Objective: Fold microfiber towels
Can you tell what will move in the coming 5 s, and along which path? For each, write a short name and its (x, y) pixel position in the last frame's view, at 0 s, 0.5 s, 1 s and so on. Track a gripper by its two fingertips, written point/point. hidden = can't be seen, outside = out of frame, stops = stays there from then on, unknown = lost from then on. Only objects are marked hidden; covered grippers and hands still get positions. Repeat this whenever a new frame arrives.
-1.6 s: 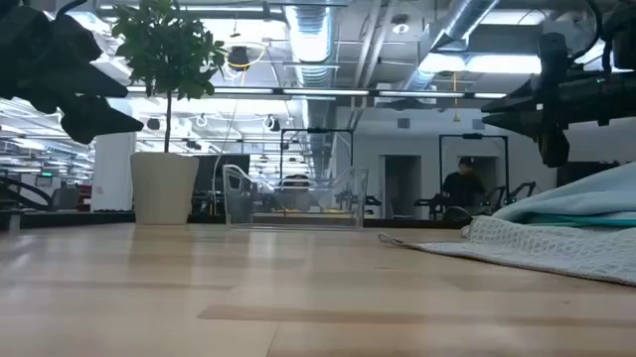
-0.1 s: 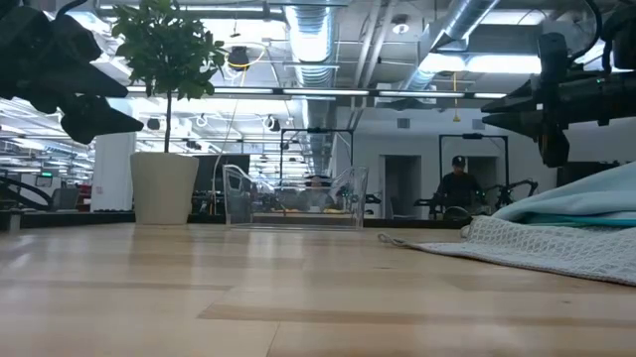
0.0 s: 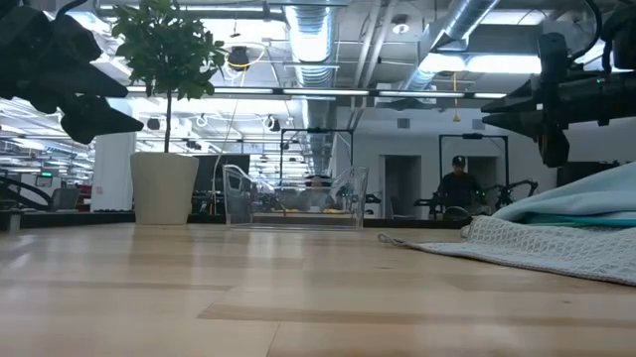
robot's left gripper: (141, 129)/(126, 100) (148, 122)/(140, 111) (149, 117)/(141, 116) (152, 108)/(156, 80) (144, 111)/(158, 81) (142, 110)/(158, 83) (145, 111)/(158, 83) (160, 56)/(155, 6) (159, 32)/outside (181, 4)/outside outside
robot's right gripper: (480, 112)/(482, 122) (480, 111)/(482, 122) (480, 111)/(482, 122) (483, 107)/(482, 120) (481, 111)/(481, 122) (480, 113)/(481, 123) (480, 113)/(481, 123) (486, 59)/(484, 72) (502, 10)/(495, 26) (503, 73)/(504, 83) (590, 148)/(598, 152)

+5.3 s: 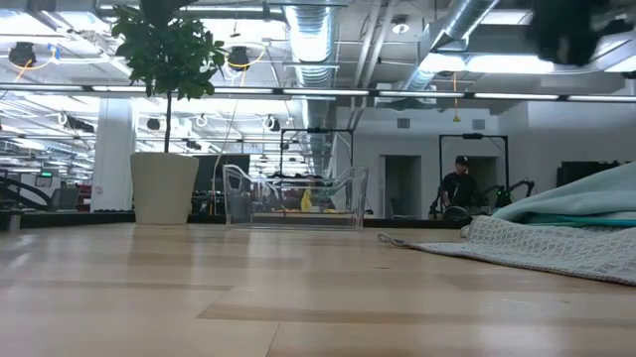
light blue microfiber towel with teal trim: (598, 196) (598, 196) (598, 196) (598, 196) (598, 196) (598, 199) (598, 198) (597, 184) (577, 168) (560, 158) (567, 179)
robot's left gripper: outside outside outside outside (237, 35)/outside (244, 57)/(261, 25) (244, 58)/(261, 26) (244, 58)/(261, 26) (262, 74)/(276, 39) (323, 94)/(328, 61) (396, 148)/(398, 140)
robot's right gripper: (524, 27)/(523, 40) outside (449, 18)/(446, 31) (582, 115)/(579, 120) (612, 137)/(619, 136) (632, 175)/outside (627, 184)/(634, 184) (596, 168)/(597, 168) (514, 94)/(514, 95) (541, 75)/(540, 77) (575, 116)/(572, 119)

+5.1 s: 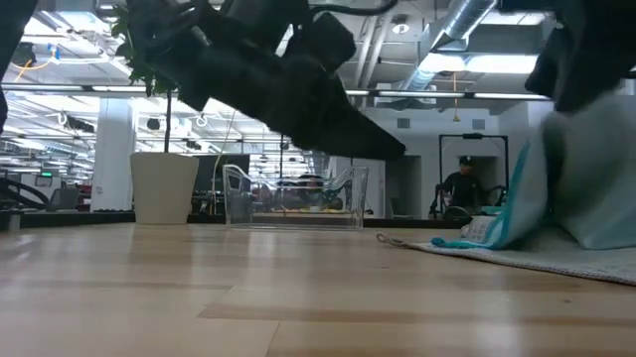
light blue microfiber towel with teal trim: (568, 183) (547, 149) (537, 143) (530, 181) (524, 219) (523, 226) (524, 227) (525, 227) (501, 186) (458, 150) (379, 143)
robot's left gripper: (403, 159)/(407, 160) (427, 167)/(441, 183) (419, 185)/(431, 201) (407, 205)/(411, 211) (342, 208)/(342, 208) (333, 208)/(333, 208) (336, 207)/(336, 207) (339, 205)/(339, 205) (302, 177)/(302, 177) (185, 103)/(185, 103) (164, 76)/(164, 76)
robot's right gripper: (560, 107)/(557, 110) (507, 46)/(505, 50) (480, 37)/(479, 40) (474, 41)/(472, 45) (487, 76)/(484, 87) (628, 134)/(614, 146) (629, 177)/(613, 178) (628, 189)/(619, 188) (553, 102)/(553, 102) (501, 22)/(501, 22) (455, 2)/(456, 1)

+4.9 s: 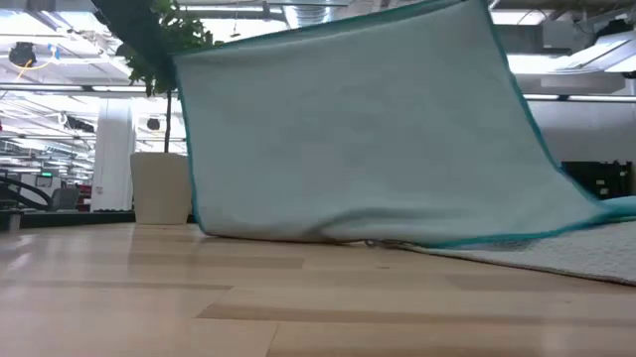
light blue microfiber towel with teal trim: (364, 137) (441, 167) (449, 168) (456, 169) (462, 171) (462, 171) (459, 169) (445, 161) (431, 154) (373, 138) (306, 133)
robot's left gripper: (169, 74)/(169, 74) (134, 78)/(134, 78) (235, 103)/(236, 103) (331, 148)/(335, 160) (334, 202)/(334, 214) (335, 214)/(334, 229) (334, 222)/(334, 233) (332, 220)/(332, 221) (292, 167)/(292, 167) (189, 69)/(189, 69) (146, 58)/(146, 58)
robot's right gripper: outside (439, 13)/(440, 13) (447, 24)/(448, 24) (458, 34)/(458, 35) (466, 30)/(466, 31) (466, 29)/(467, 30) (466, 28)/(467, 29) (466, 28)/(467, 29) outside outside outside

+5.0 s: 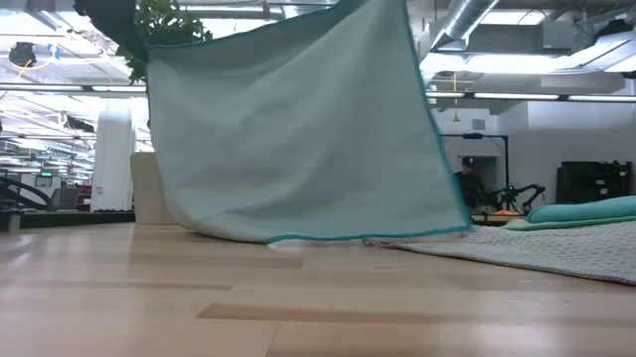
light blue microfiber towel with teal trim: (306, 133) (270, 122) (280, 138) (290, 155) (295, 170) (299, 184) (303, 198) (302, 204) (302, 211) (301, 215) (299, 217)
robot's left gripper: (146, 58)/(146, 58) (144, 41)/(144, 41) (129, 81)/(129, 81) (60, 116)/(60, 116) outside (83, 122)/(83, 122) (131, 131)/(131, 131) (136, 148)/(136, 148) (137, 163)/(137, 163) (140, 174)/(140, 174) (141, 179)/(141, 179)
robot's right gripper: outside (365, 3)/(366, 3) (383, 17)/(383, 17) (428, 24)/(429, 26) (461, 57)/(461, 59) (473, 97)/(473, 98) (455, 135)/(456, 135) (457, 156)/(459, 155) (461, 175)/(462, 175) (452, 186)/(454, 185) (447, 184)/(448, 184)

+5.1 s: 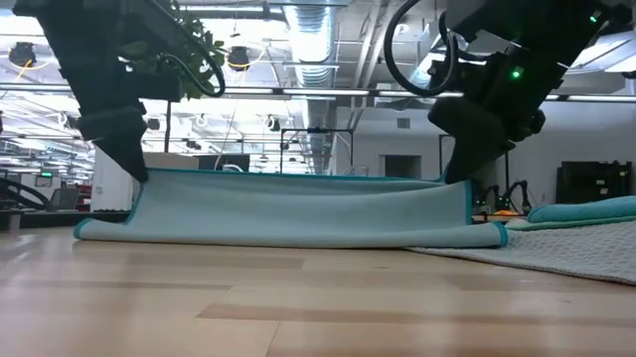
light blue microfiber towel with teal trim: (298, 217) (296, 221) (296, 224) (296, 227) (297, 229) (296, 231) stops
robot's left gripper: (143, 179)/(143, 179) (157, 181)/(157, 181) (162, 192)/(162, 192) (165, 212)/(165, 212) (171, 207)/(171, 207) (170, 205)/(171, 210) (177, 192)/(180, 204) (219, 161)/(226, 163) (202, 200)/(208, 201) (202, 201)/(207, 203) (218, 190)/(222, 186)
robot's right gripper: (448, 185)/(450, 184) (449, 204)/(451, 203) (443, 207)/(445, 206) (443, 210)/(446, 209) (442, 220)/(445, 219) (436, 221)/(440, 219) (427, 202)/(438, 199) (425, 169)/(435, 170) (436, 229)/(443, 228) (432, 216)/(438, 216) (439, 162)/(444, 165)

